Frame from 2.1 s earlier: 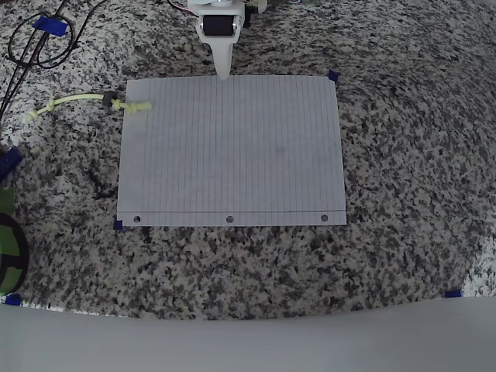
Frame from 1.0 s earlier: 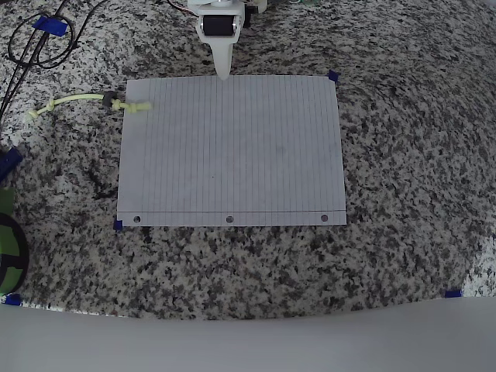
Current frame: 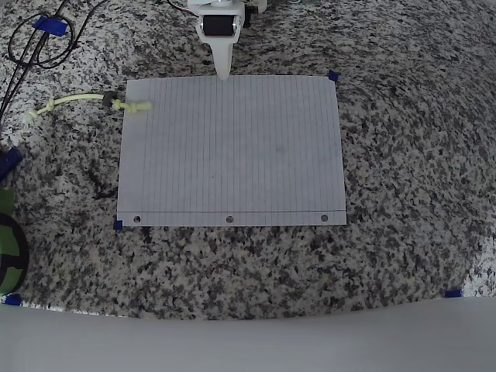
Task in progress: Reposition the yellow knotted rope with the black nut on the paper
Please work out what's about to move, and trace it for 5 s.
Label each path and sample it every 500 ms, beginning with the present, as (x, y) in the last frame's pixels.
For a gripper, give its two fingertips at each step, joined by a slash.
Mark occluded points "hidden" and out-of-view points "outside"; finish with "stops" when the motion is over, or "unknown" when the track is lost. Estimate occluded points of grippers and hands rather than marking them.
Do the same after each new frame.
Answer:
white robot gripper: (223, 79)/(223, 76) (226, 79)/(226, 76) (215, 78)/(215, 75) (188, 80)/(186, 78) (157, 84)/(153, 84) (146, 100)/(148, 95) (150, 108)/(153, 98) (143, 111)/(148, 99) (136, 114)/(143, 100) (129, 118)/(138, 101) (128, 116)/(135, 104)

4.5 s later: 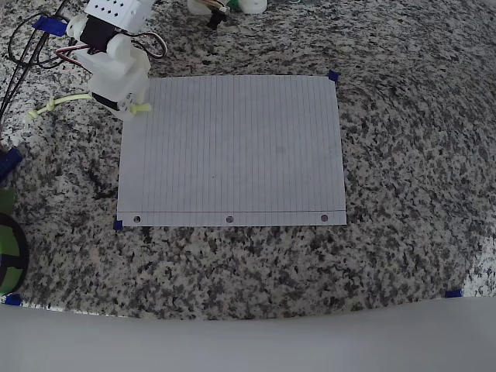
yellow knotted rope with black nut: (88, 102) (87, 100) (87, 99) (83, 98) (90, 97) (105, 97) (132, 96) (162, 103) (180, 111) (198, 118) (215, 126)
white robot gripper: (129, 118)/(138, 101) (128, 116)/(135, 104) (128, 115)/(132, 107) (120, 113)/(123, 107) (114, 105)/(117, 100) (111, 93)/(114, 88) (138, 85)/(141, 82) (192, 90)/(189, 88) (230, 96)/(219, 96) (257, 94)/(241, 94) (284, 91)/(262, 91)

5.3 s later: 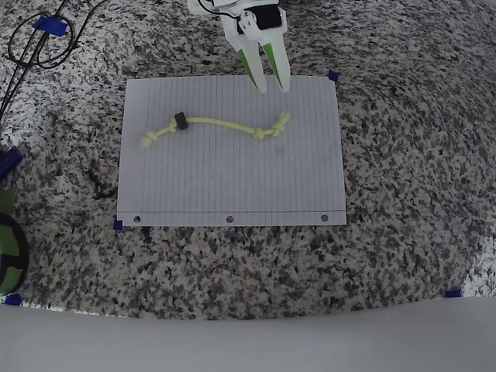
yellow knotted rope with black nut: (215, 126) (215, 126) (215, 126) (215, 126) (215, 125) (215, 125) (215, 125) (194, 116) (158, 100) (135, 87) (153, 79)
white robot gripper: (287, 91)/(264, 92) (236, 105)/(221, 88) (193, 126)/(187, 102) (173, 138)/(165, 116) (160, 145)/(153, 126) (160, 144)/(153, 129) (160, 144)/(154, 133) (142, 122)/(139, 115) (113, 87)/(114, 82) (96, 59)/(99, 55) (122, 56)/(118, 52)

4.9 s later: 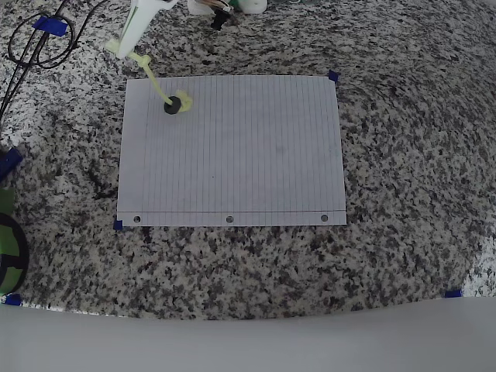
yellow knotted rope with black nut: (154, 80) (146, 74) (171, 87) (102, 66) (172, 88) (197, 99) (212, 107) (225, 114) stops
white robot gripper: (122, 57)/(119, 54) (123, 48)/(118, 45) (171, 69)/(151, 69) (95, 50)/(80, 44) (198, 74)/(177, 76) (248, 77)/(232, 84) (273, 75)/(245, 84) (280, 74)/(248, 83) (220, 70)/(206, 73) (185, 79)/(181, 78) (169, 95)/(165, 93)

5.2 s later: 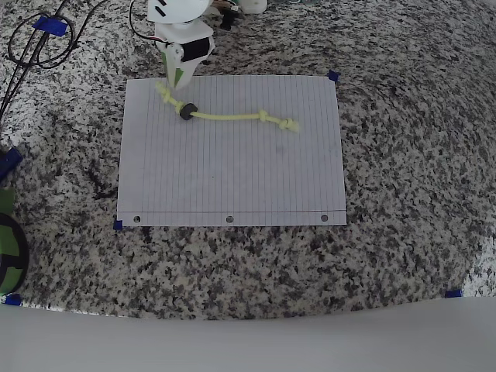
white robot gripper: (174, 90)/(171, 88) (169, 91)/(165, 89) (161, 93)/(158, 91) (181, 78)/(177, 76) (202, 73)/(201, 71) (216, 74)/(216, 72) stops

